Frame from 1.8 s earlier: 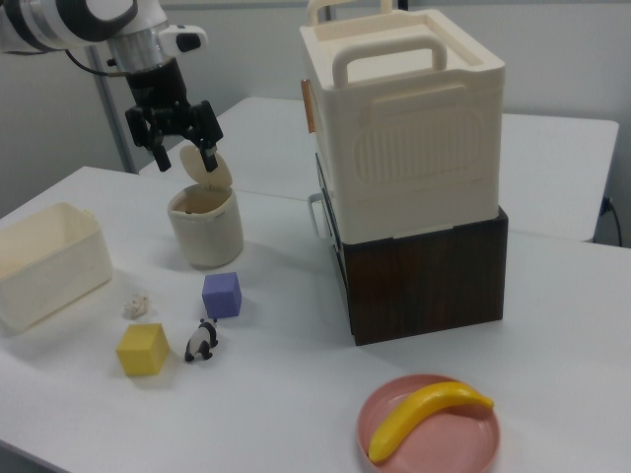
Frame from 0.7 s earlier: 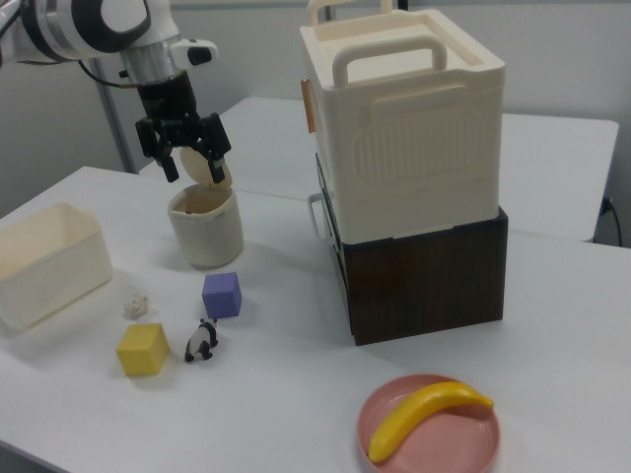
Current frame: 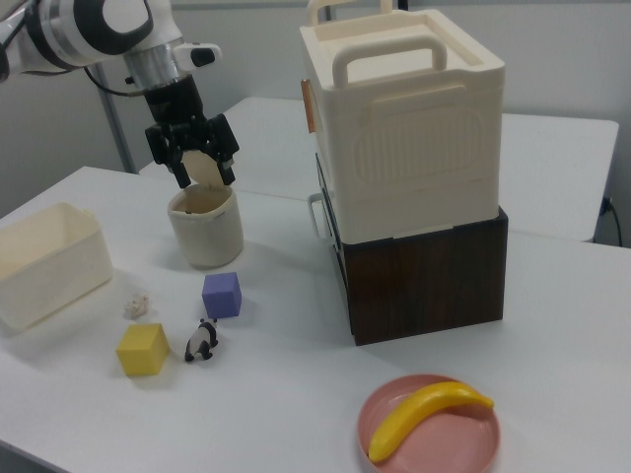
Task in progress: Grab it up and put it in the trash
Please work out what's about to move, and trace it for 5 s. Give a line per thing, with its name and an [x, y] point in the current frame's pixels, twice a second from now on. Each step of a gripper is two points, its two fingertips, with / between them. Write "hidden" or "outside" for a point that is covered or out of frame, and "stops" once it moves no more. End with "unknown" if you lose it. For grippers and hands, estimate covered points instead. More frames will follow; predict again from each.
gripper: [228, 183]/[188, 186] [223, 181]/[183, 185] [217, 179]/[177, 183] [217, 176]/[176, 180] [165, 182]/[123, 189] [162, 230]/[119, 240] [152, 250]/[107, 263] [147, 268]/[102, 283] [163, 279]/[118, 297] [167, 270]/[125, 289] [151, 284]/[109, 304]

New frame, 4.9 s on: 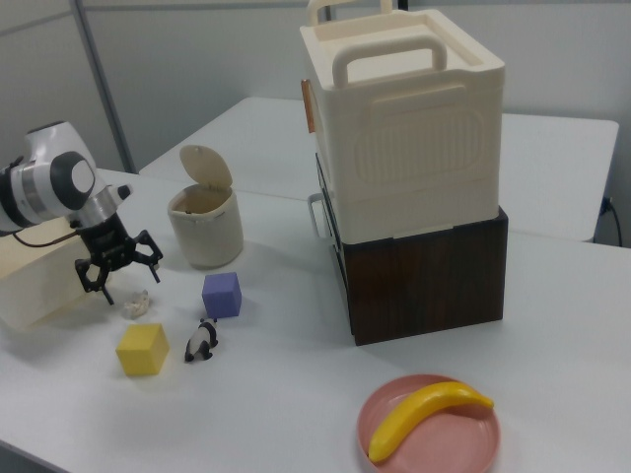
crumpled white paper ball: [136, 306] [136, 306] [138, 305] [142, 303] [145, 274] [149, 229] [159, 200] [175, 196] [192, 192] [200, 193] [201, 199]
gripper: [156, 281]/[114, 301] [147, 286]/[106, 305] [153, 289]/[115, 307] [155, 300]/[132, 311] [147, 301]/[141, 304] [154, 261]/[147, 264] [146, 186]/[140, 189] [172, 182]/[166, 184] [192, 186]/[186, 187] [206, 199]/[200, 201] [204, 192]/[198, 193]

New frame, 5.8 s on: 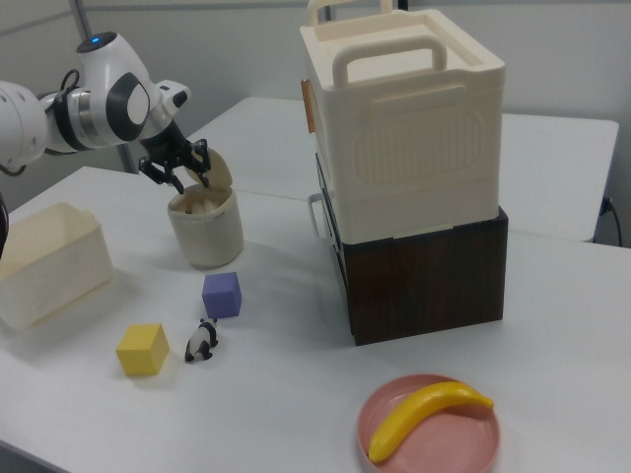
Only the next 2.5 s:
gripper: [206, 185]/[184, 191] [209, 178]/[170, 190] [185, 157]/[143, 169] [181, 143]/[136, 154] [183, 161]/[140, 169] [177, 164]/[133, 168]

